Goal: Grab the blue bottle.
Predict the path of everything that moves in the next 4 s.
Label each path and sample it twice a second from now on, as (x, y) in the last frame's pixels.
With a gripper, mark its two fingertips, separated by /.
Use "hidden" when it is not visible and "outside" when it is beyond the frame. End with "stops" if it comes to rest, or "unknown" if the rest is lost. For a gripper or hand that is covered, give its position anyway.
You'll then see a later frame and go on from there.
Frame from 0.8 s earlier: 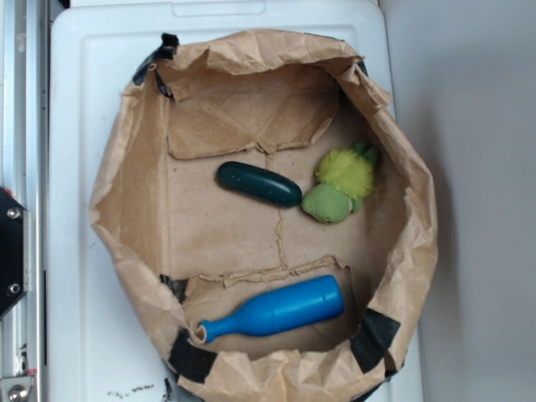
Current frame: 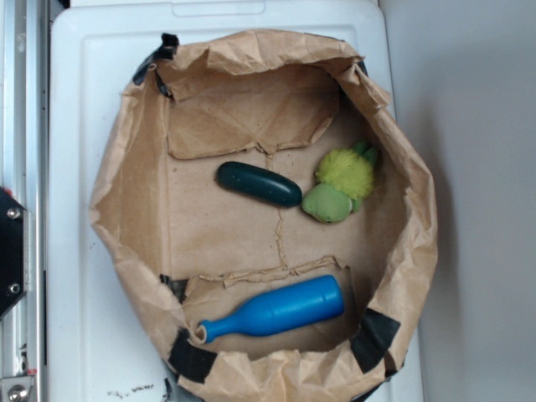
blue bottle: (278, 309) (278, 309) (278, 309) (278, 309) (278, 309) (278, 309) (278, 309) (264, 294) (243, 258)
black robot gripper: outside (147, 230)/(142, 314) (211, 180)/(204, 261) (243, 155)/(234, 234) (271, 177)/(271, 251) (300, 204)/(308, 273) (303, 230)/(313, 297) (263, 263)/(270, 311) (234, 237)/(243, 281)

